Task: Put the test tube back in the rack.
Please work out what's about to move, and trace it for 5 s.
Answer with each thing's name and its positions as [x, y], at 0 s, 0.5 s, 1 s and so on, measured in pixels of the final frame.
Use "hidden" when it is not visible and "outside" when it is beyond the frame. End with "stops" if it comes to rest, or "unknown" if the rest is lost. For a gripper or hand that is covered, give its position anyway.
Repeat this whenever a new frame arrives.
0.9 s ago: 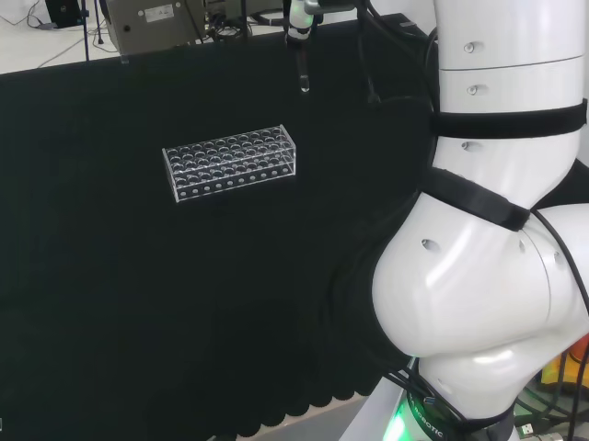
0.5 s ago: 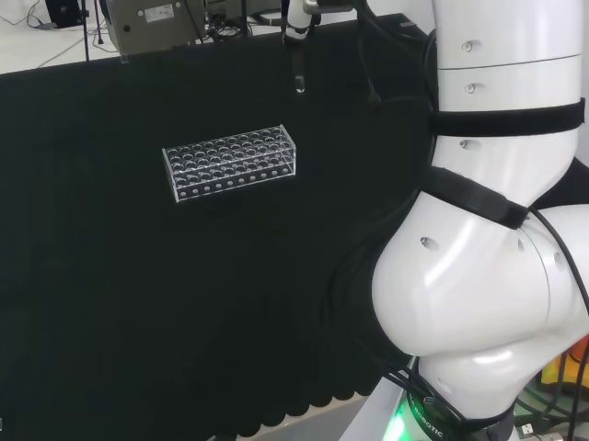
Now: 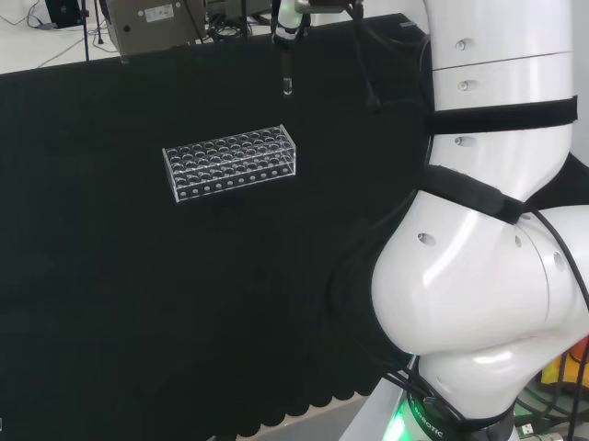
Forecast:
clear glass test tube: [286, 68] [280, 76] [277, 89] [276, 95] [275, 100] [274, 106] [275, 109] [275, 112] [275, 115] [275, 122] [274, 129]
robot's hand: [297, 38] [291, 46] [287, 58] [286, 65] [284, 72] [284, 75] [284, 78] [284, 82] [284, 87] [282, 101] [282, 104]

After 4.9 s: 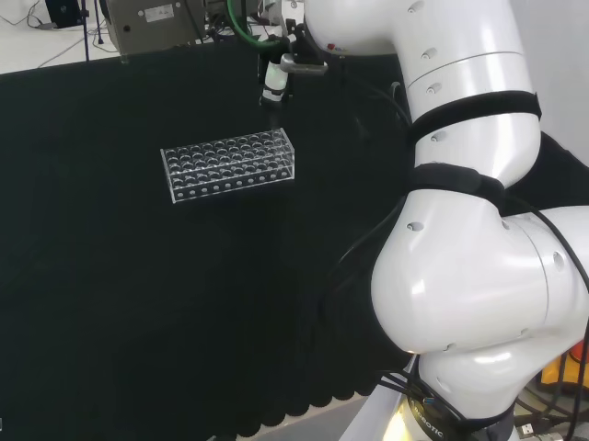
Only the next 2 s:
clear glass test tube: [274, 128] [274, 133] [274, 138] stops
robot's hand: [282, 102] [281, 111] [282, 116] [282, 121] [270, 107]

